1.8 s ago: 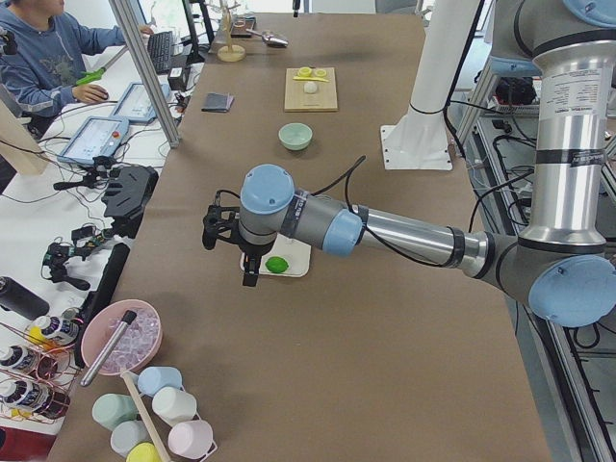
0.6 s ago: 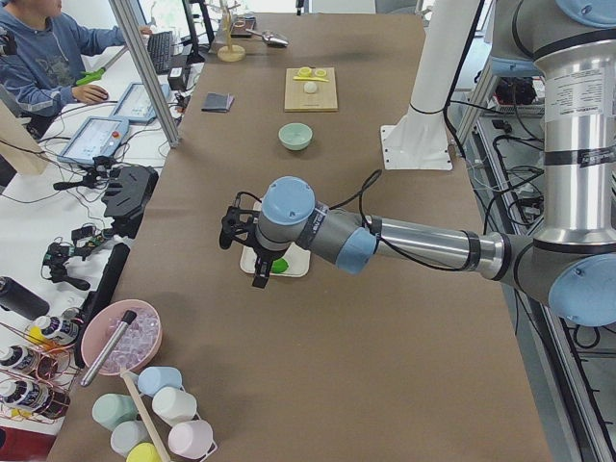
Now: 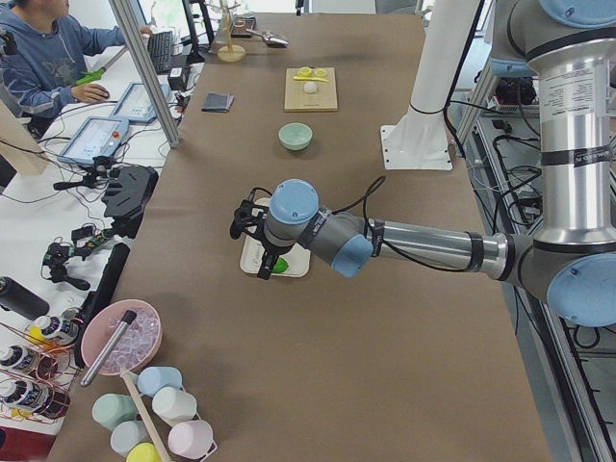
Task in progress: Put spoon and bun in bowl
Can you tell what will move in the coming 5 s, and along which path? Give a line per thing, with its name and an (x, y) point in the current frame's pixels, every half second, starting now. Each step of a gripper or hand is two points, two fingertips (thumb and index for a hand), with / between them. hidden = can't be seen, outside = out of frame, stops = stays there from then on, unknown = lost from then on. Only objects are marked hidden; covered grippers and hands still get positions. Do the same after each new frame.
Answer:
white spoon: hidden hidden (290, 228) (290, 228) (290, 228) (290, 228) (290, 228) (290, 228) (288, 207) (286, 177) (300, 148)
left gripper: (263, 279)/(267, 275) (270, 245)/(278, 240) (276, 224)/(288, 218) (279, 228)/(295, 222) (280, 231)/(298, 226) (278, 233)/(294, 228) (280, 233)/(293, 230) (285, 233)/(293, 231) (287, 213)/(294, 210) (288, 185)/(294, 181) (300, 154)/(305, 150)
right gripper: (299, 15)/(299, 13) (301, 26)/(301, 22) (304, 36)/(304, 32) (309, 48)/(309, 44) (312, 56)/(312, 52) (313, 58)/(313, 53) (313, 59)/(313, 54) (314, 59)/(314, 54) (315, 62)/(315, 57) (316, 67)/(316, 62) (315, 74)/(315, 69)
hand on the left: (101, 89)/(110, 94) (101, 89)/(110, 94) (101, 89)/(111, 94) (101, 89)/(111, 94) (101, 89)/(110, 95) (99, 89)/(108, 95) (99, 90)/(107, 95) (99, 90)/(107, 95) (90, 83)/(96, 88) (78, 75)/(82, 78) (74, 86)/(79, 91)

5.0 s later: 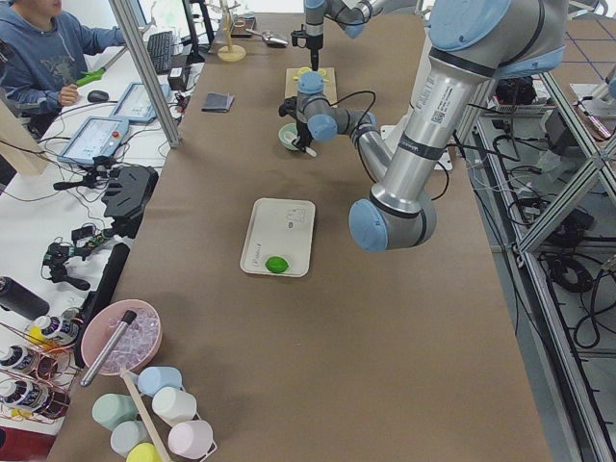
white spoon: (301, 145) (307, 130) (305, 136) (304, 138) (303, 138) (302, 139) (302, 139) hidden hidden hidden hidden
left gripper: (301, 151)/(306, 147) (312, 137)/(315, 134) (308, 137)/(311, 133) (304, 136)/(309, 131) (301, 135)/(308, 128) (293, 141)/(303, 132) (281, 156)/(294, 145) (270, 180)/(287, 166) (260, 210)/(282, 195) (256, 220)/(278, 202) (258, 244)/(276, 229)
right gripper: (315, 74)/(315, 69) (314, 78)/(314, 74) (314, 80)/(314, 75) (312, 83)/(312, 78) (311, 87)/(311, 83) (310, 87)/(310, 82) (309, 83)/(309, 78) (305, 96)/(305, 91) (298, 123)/(298, 117) (299, 119)/(300, 113) (297, 96)/(297, 90)
hand on the right: outside (125, 43)/(130, 41) (96, 53)/(102, 51) (79, 66)/(86, 66) (68, 80)/(75, 81) (64, 84)/(71, 86) (68, 78)/(74, 80) outside outside outside outside

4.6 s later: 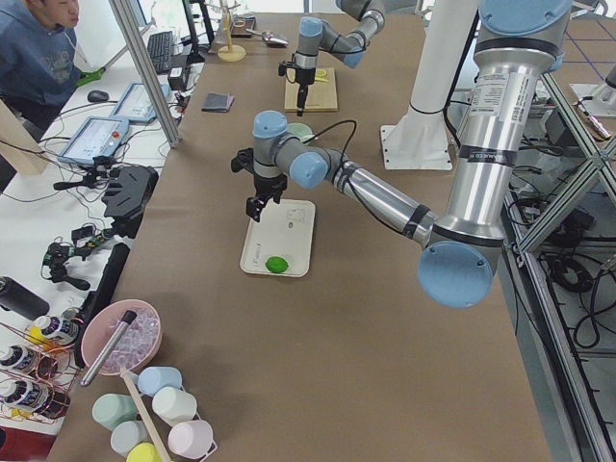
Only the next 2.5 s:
green-handled reacher stick: (117, 55) (117, 55) (117, 55) (106, 50) (90, 44) (74, 38)
left gripper: (255, 221)/(277, 203) (259, 251)/(275, 237) (263, 282)/(273, 271) (266, 297)/(273, 288) (268, 309)/(274, 299) (271, 320)/(275, 310)
right gripper: (299, 116)/(300, 111) (296, 89)/(296, 84) (292, 62)/(293, 57) (295, 46)/(295, 42) (299, 34)/(299, 30) (304, 21)/(304, 18)
hand on the left: outside outside (60, 70)/(65, 65) (62, 74)/(68, 72) (65, 80)/(70, 80) (68, 85)/(73, 88)
hand on the right: outside outside (67, 65)/(79, 64) (67, 62)/(74, 63) (66, 57)/(67, 60) (66, 52)/(60, 58)

